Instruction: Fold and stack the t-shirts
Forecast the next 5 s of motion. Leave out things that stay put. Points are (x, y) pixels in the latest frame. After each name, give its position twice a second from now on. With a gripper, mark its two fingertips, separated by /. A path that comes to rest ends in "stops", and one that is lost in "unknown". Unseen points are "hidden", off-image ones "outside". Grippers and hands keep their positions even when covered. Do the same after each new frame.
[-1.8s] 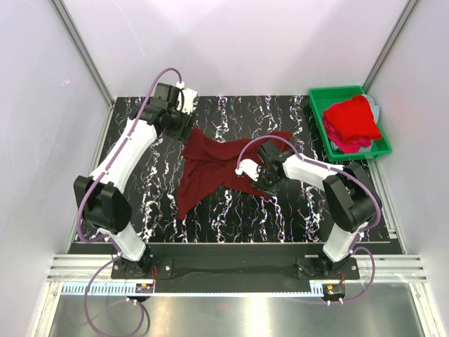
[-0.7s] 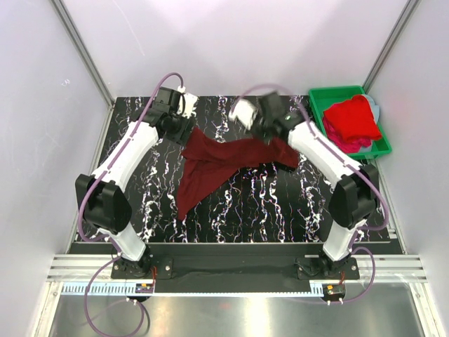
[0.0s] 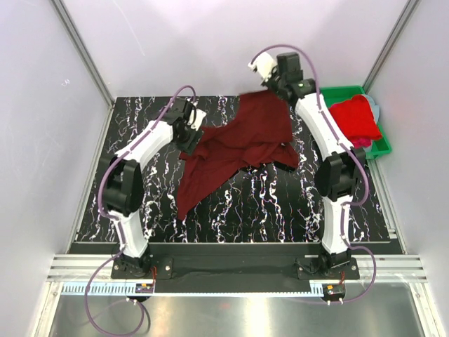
dark red t-shirt: (239, 147) (239, 147) (239, 147) (239, 147) (239, 147) (238, 147) (235, 144) (237, 133) (229, 149) (241, 170) (235, 180)
robot's left gripper: (178, 148)/(190, 154) (172, 147)/(185, 149) (180, 148)/(189, 148) (170, 151)/(180, 150) (175, 152)/(183, 151) (182, 153)/(182, 153) (167, 103)/(167, 103) (147, 104)/(147, 104) (106, 99)/(106, 99) (67, 108)/(67, 108) (84, 93)/(84, 93)
robot's right gripper: (278, 85)/(278, 85) (283, 84)/(283, 84) (283, 85)/(283, 85) (283, 88)/(283, 88) (283, 88)/(283, 88) (283, 88)/(283, 88) (291, 90)/(291, 90) (318, 69)/(318, 69) (345, 103)/(345, 103) (424, 99)/(424, 99) (389, 73)/(389, 73)

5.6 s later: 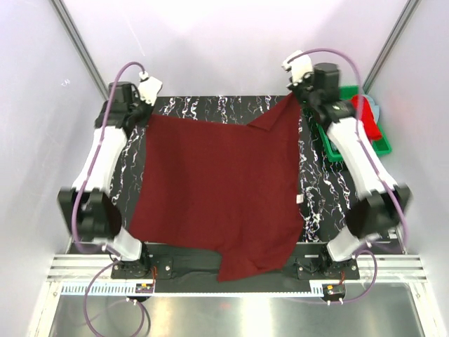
dark red t-shirt: (224, 186) (224, 169) (222, 163) (220, 160) (219, 159) (219, 163) (220, 168) (220, 172) stops
robot's left gripper: (147, 116)/(147, 116) (146, 104)/(146, 104) (147, 101)/(147, 101) (141, 103)/(141, 103) (138, 104)/(138, 104) (135, 113)/(135, 113) (137, 124)/(137, 124) (139, 133)/(139, 133) (140, 139)/(140, 139) (141, 148)/(141, 148) (138, 150)/(145, 152)
robot's right gripper: (298, 89)/(298, 89) (290, 76)/(290, 76) (286, 73)/(286, 73) (282, 76)/(282, 76) (281, 71)/(281, 71) (283, 93)/(283, 93) (284, 105)/(284, 105) (286, 114)/(286, 114) (281, 140)/(281, 140) (278, 147)/(278, 147) (277, 148)/(277, 148)

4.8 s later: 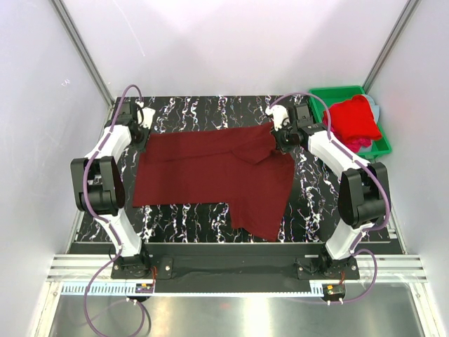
robot's left gripper: (138, 150)/(144, 152) (142, 145)/(148, 147) (144, 160)/(150, 160) (144, 160)/(149, 160) (143, 163)/(148, 162) (146, 162)/(147, 162) (145, 163)/(148, 162) (144, 162)/(147, 162) (145, 162)/(145, 162) (140, 157)/(140, 157) (140, 158)/(141, 158)
robot's right gripper: (277, 148)/(277, 148) (271, 140)/(271, 140) (267, 136)/(267, 136) stops

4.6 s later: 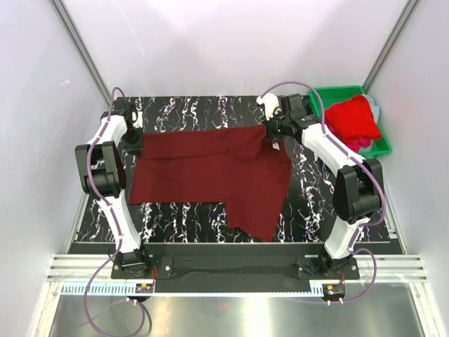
robot's left gripper: (140, 157)/(141, 157) (140, 158)/(141, 158) (140, 160)/(142, 160) (140, 160)/(143, 160) (141, 162)/(143, 161) (142, 161)/(142, 161) (138, 158)/(142, 157) (141, 161)/(143, 161) (141, 158)/(141, 158) (137, 147)/(137, 147) (134, 151)/(134, 151)

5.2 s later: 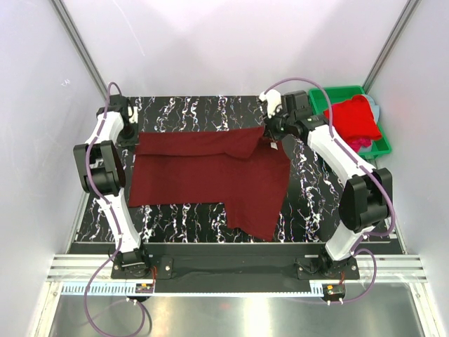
robot's left gripper: (134, 152)/(134, 152) (134, 153)/(134, 153) (134, 154)/(140, 153) (161, 142)/(166, 143) (160, 149)/(166, 149) (161, 155)/(167, 155) stops
robot's right gripper: (264, 135)/(264, 135) (269, 165)/(269, 165) (272, 164)/(274, 162) (269, 138)/(280, 132) (270, 138)/(278, 138) (273, 138)/(280, 139) (274, 141)/(278, 141) (277, 134)/(277, 134) (278, 131)/(287, 131) (270, 126)/(280, 121) (243, 170)/(246, 166)

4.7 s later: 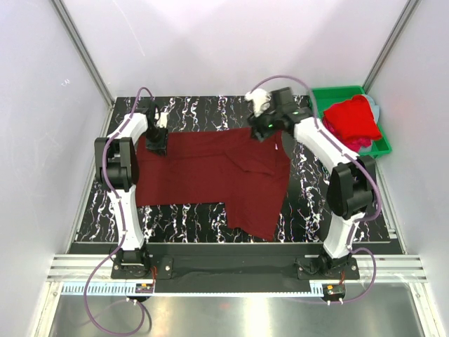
robot's right gripper: (251, 137)/(259, 131) (241, 173)/(244, 169) (241, 174)/(242, 172) (242, 169)/(242, 169) (248, 151)/(248, 151) (246, 150)/(248, 147) (238, 167)/(239, 164) (235, 175)/(236, 173) (237, 170)/(238, 169) (247, 156)/(249, 155) (245, 157)/(250, 151)

